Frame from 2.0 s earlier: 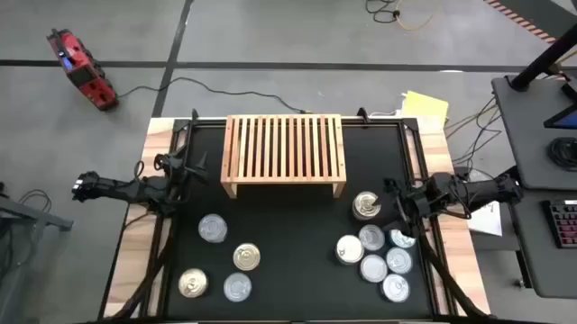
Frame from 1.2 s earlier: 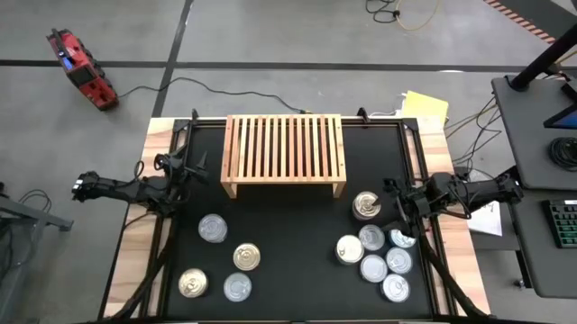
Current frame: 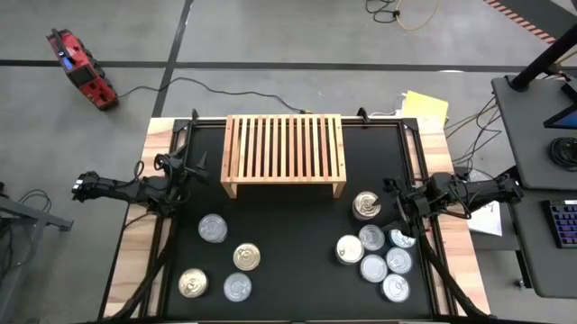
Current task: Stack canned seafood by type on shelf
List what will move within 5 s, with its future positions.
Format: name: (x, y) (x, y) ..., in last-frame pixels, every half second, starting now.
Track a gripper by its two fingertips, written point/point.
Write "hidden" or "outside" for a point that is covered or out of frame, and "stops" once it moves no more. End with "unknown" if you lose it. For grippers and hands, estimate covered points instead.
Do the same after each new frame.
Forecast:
left gripper: (206, 152)/(208, 178) (206, 152)/(208, 178) (206, 152)/(208, 178) (206, 152)/(208, 178) (206, 152)/(208, 178) (207, 151)/(210, 176) (208, 151)/(211, 173) (211, 150)/(214, 170) (218, 150)/(225, 166) (221, 152)/(230, 167) (223, 151)/(236, 165)
right gripper: (372, 204)/(382, 229) (372, 204)/(382, 229) (372, 204)/(382, 229) (372, 204)/(382, 229) (372, 204)/(382, 229) (373, 193)/(380, 218) (374, 181)/(378, 207) (372, 172)/(373, 199) (356, 170)/(360, 198) (358, 172)/(359, 195) (362, 175)/(359, 195)

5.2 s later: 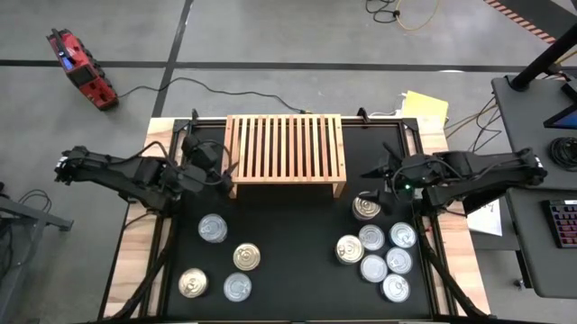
left gripper: (224, 149)/(239, 163) (230, 157)/(245, 178) (232, 167)/(251, 190) (236, 176)/(255, 199) (238, 178)/(260, 202) (238, 178)/(261, 202) (240, 181)/(259, 210) (242, 184)/(256, 218) (242, 184)/(256, 219) (244, 186)/(257, 222) (246, 188)/(258, 223)
right gripper: (360, 176)/(358, 196) (355, 181)/(353, 201) (362, 184)/(357, 203) (362, 186)/(358, 207) (362, 184)/(357, 204) (362, 183)/(356, 203) (360, 184)/(355, 205) (355, 186)/(353, 209) (357, 187)/(355, 210) (363, 191)/(360, 214) (368, 195)/(364, 218)

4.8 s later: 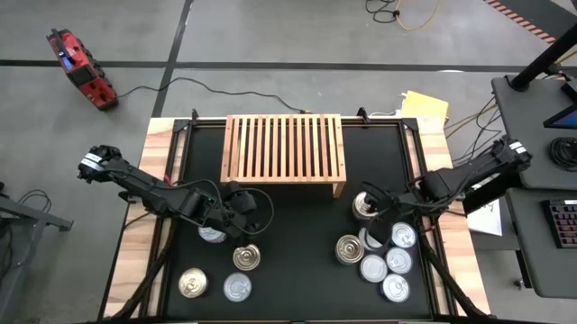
left gripper: (245, 187)/(258, 223) (247, 188)/(259, 223) (252, 190)/(264, 221) (255, 190)/(265, 221) (258, 191)/(266, 221) (261, 191)/(267, 221) (265, 192)/(269, 222) (266, 192)/(269, 222) (267, 192)/(269, 222) (268, 193)/(270, 222) (269, 197)/(272, 226)

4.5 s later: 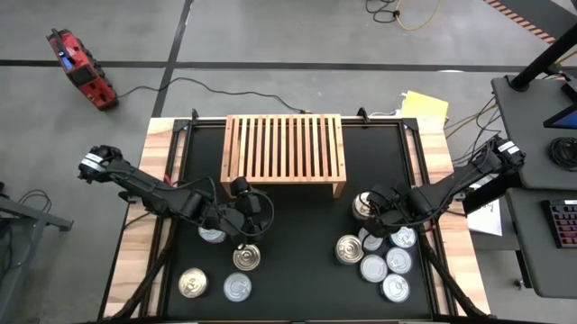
gold-lidded can with blue label: (366, 204) (366, 204) (366, 204) (366, 204) (362, 207) (351, 211) (350, 212) (349, 212) (344, 216) stops
gold-lidded can: (364, 209) (364, 209) (364, 209) (364, 209) (360, 211) (350, 215) (349, 216) (348, 217) (342, 220) stops
left gripper: (268, 193)/(270, 222) (269, 197)/(272, 226) (271, 201)/(273, 229) (272, 204)/(275, 231) stops
right gripper: (369, 197)/(365, 220) (366, 197)/(364, 219) (364, 197)/(362, 219) (362, 197)/(361, 219) (354, 202)/(355, 221) (347, 206)/(349, 221) (352, 206)/(353, 220) (361, 206)/(359, 219) (355, 211)/(354, 222) stops

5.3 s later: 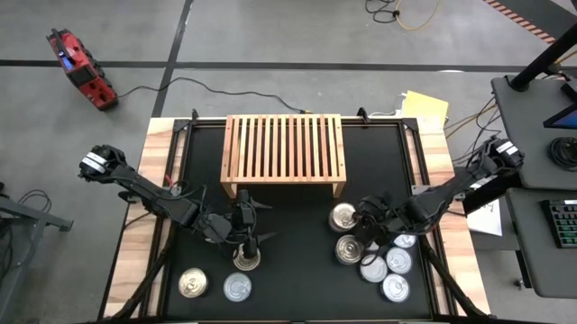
gold-lidded can: (341, 220) (342, 219) (340, 219) (338, 219) (338, 219) (336, 219) (327, 218) (322, 218) stops
left gripper: (273, 208)/(278, 233) (273, 208)/(278, 233) (273, 208)/(278, 233) (273, 208)/(278, 233) (273, 209)/(277, 234) (272, 210)/(277, 235) (272, 210)/(277, 235) (269, 210)/(274, 236) (263, 210)/(268, 238) (254, 208)/(259, 240) (243, 198)/(252, 229)
right gripper: (353, 213)/(352, 220) (356, 212)/(355, 217) (352, 213)/(352, 218) (350, 213)/(350, 217) (350, 213)/(350, 216) (351, 213)/(351, 217) (353, 215)/(353, 219) (353, 215)/(353, 219) (351, 209)/(352, 216) (349, 203)/(350, 214) (348, 200)/(350, 215)

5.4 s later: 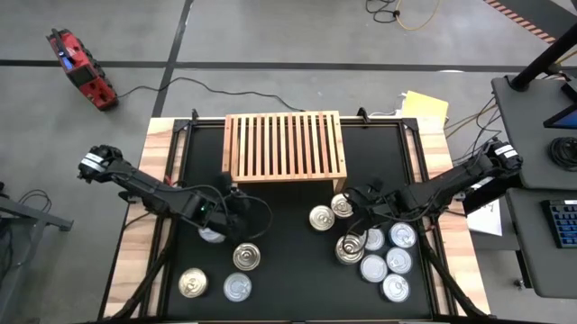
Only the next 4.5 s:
left gripper: (235, 190)/(248, 219) (232, 187)/(244, 219) (239, 195)/(248, 227) (257, 217)/(258, 246) (263, 220)/(264, 240) (269, 223)/(270, 234) (273, 225)/(274, 229) stops

